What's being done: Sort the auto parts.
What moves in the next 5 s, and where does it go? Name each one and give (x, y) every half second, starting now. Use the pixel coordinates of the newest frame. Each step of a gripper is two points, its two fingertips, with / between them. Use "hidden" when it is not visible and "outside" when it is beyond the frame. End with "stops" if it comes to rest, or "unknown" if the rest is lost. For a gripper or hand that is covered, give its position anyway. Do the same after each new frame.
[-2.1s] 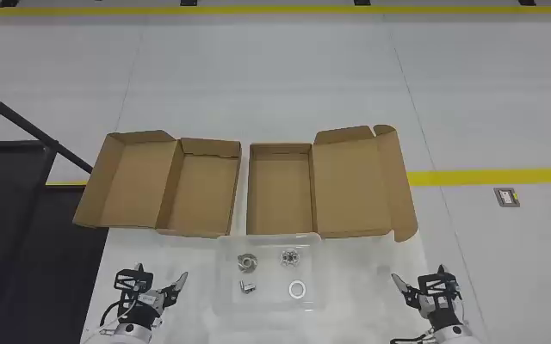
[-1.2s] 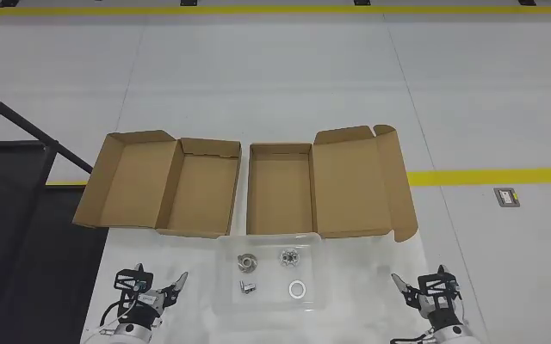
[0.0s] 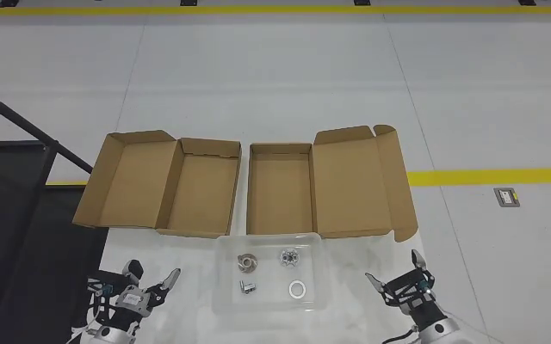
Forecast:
round silver perforated hub: (289, 257) (289, 257) (289, 257) (289, 257) (289, 257) (289, 257) (289, 257) (289, 257) (285, 251) (274, 236) (272, 233)
robot's left gripper: (136, 261)/(184, 272) (134, 259)/(180, 271) (143, 264)/(182, 287) stops
robot's right gripper: (365, 276)/(417, 250) (341, 276)/(386, 237) (311, 280)/(341, 230) (302, 286)/(329, 234) (285, 286)/(306, 238) (281, 291)/(300, 243) (278, 286)/(298, 242) (281, 279)/(299, 240) (271, 263)/(278, 245) (260, 249)/(268, 229) (260, 249)/(268, 229)

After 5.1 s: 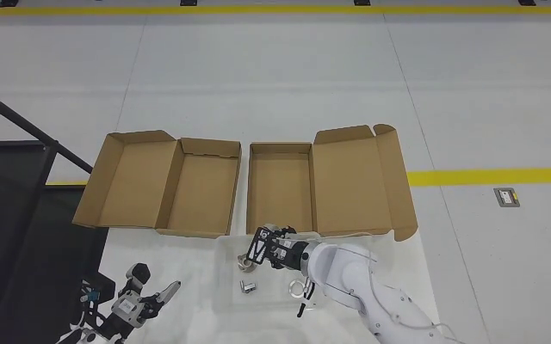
round silver perforated hub: (272, 233) (272, 233) (271, 231) (273, 217) (276, 200) (286, 194) (290, 194) hidden (291, 193) (291, 191) (289, 183)
clear plastic tray: (270, 273) (270, 273) (270, 273) (270, 273) (270, 273) (270, 273) (270, 273) (270, 273) (270, 273) (270, 270) (269, 261)
open cardboard box: (331, 184) (331, 184) (331, 184) (331, 184) (331, 184) (331, 184) (331, 184) (331, 184) (331, 184) (330, 181) (326, 170)
robot's right gripper: (260, 249)/(268, 229) (260, 249)/(268, 229) (260, 249)/(268, 228) (259, 228)/(269, 210) (268, 204)/(278, 189) (284, 198)/(295, 186) (277, 203)/(305, 175) (253, 206)/(277, 168) (258, 291)/(261, 230) (274, 308)/(269, 249) (285, 298)/(282, 260)

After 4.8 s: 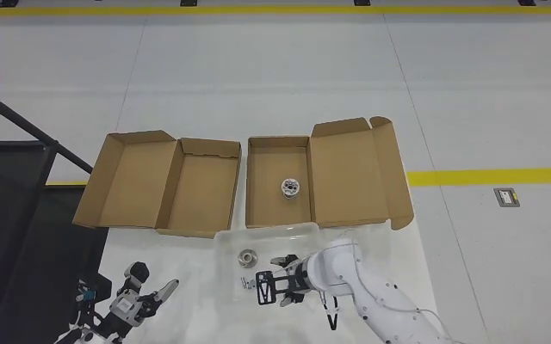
round silver perforated hub: (290, 187) (288, 175) stops
flat silver ring: hidden hidden (298, 267) (298, 267) (298, 267) (298, 267) (298, 267) (292, 264) (274, 248) (267, 227) (261, 203)
clear plastic tray: (270, 266) (268, 255) stops
open cardboard box: (328, 175) (324, 162) stops
robot's right gripper: (284, 306)/(277, 257) (281, 306)/(273, 256) (292, 274)/(291, 241) (289, 251)/(293, 223) (295, 267)/(294, 243) (296, 272)/(295, 250) (298, 268)/(297, 253) (291, 257)/(291, 256) (266, 232)/(266, 232) (265, 227)/(265, 226) (262, 183)/(263, 183)

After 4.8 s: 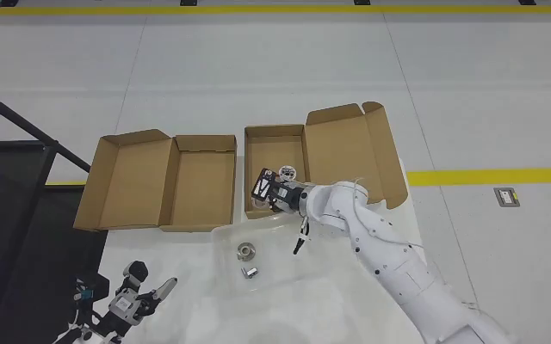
flat silver ring: (260, 201) (262, 205) (263, 209) (264, 212) (269, 205) (270, 197) hidden hidden (270, 195) stops
robot's left gripper: (141, 262)/(179, 283) (141, 263)/(178, 284) (139, 263)/(176, 283) (138, 263)/(175, 283) (137, 262)/(174, 282) (137, 262)/(175, 282) (129, 252)/(171, 270) (166, 241)/(203, 281) (174, 237)/(212, 278) (195, 241)/(226, 291) (240, 240)/(259, 298)
robot's right gripper: (262, 192)/(262, 191) (265, 185)/(265, 185) (267, 199)/(267, 198) (266, 206)/(266, 205) (268, 201)/(272, 195) (263, 194)/(271, 183) (244, 187)/(250, 174) (243, 195)/(255, 171) (250, 215)/(276, 167) (252, 233)/(277, 178) (304, 247)/(343, 194)

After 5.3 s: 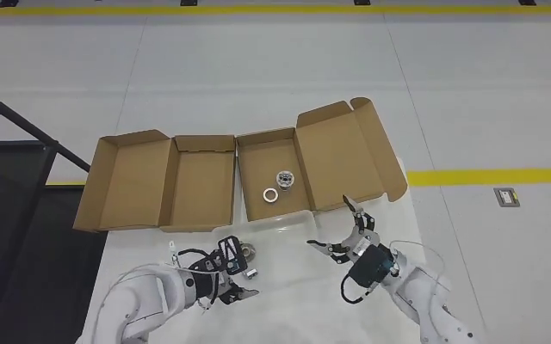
small L-shaped metal lock: (250, 273) (250, 273) hidden hidden (250, 273) (250, 273) (251, 272) (250, 257) (227, 216) (218, 203) (198, 183)
robot's left gripper: (240, 241)/(259, 299) (249, 240)/(262, 295) (256, 244)/(264, 279) (253, 261)/(257, 284) (257, 264)/(261, 285) (256, 263)/(260, 282) (258, 270)/(259, 275) (262, 254)/(263, 256) (236, 211)/(237, 213) (225, 191)/(226, 192) (202, 176)/(203, 176)

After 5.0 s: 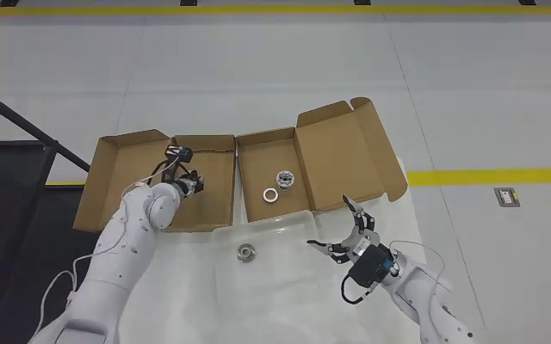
grey metal impeller: (246, 253) (246, 253) (246, 253) (246, 253) (246, 253) (246, 253) (246, 253) (247, 252) (249, 251) (242, 236) (226, 206)
robot's left gripper: (202, 176)/(203, 176) (193, 176)/(216, 182) (209, 169)/(232, 187) (228, 206)/(245, 255) (232, 216)/(246, 268) (243, 235)/(249, 274) (247, 237)/(252, 263) (248, 239)/(252, 258) (249, 245)/(251, 254) (257, 240)/(258, 250) (221, 193)/(226, 201)

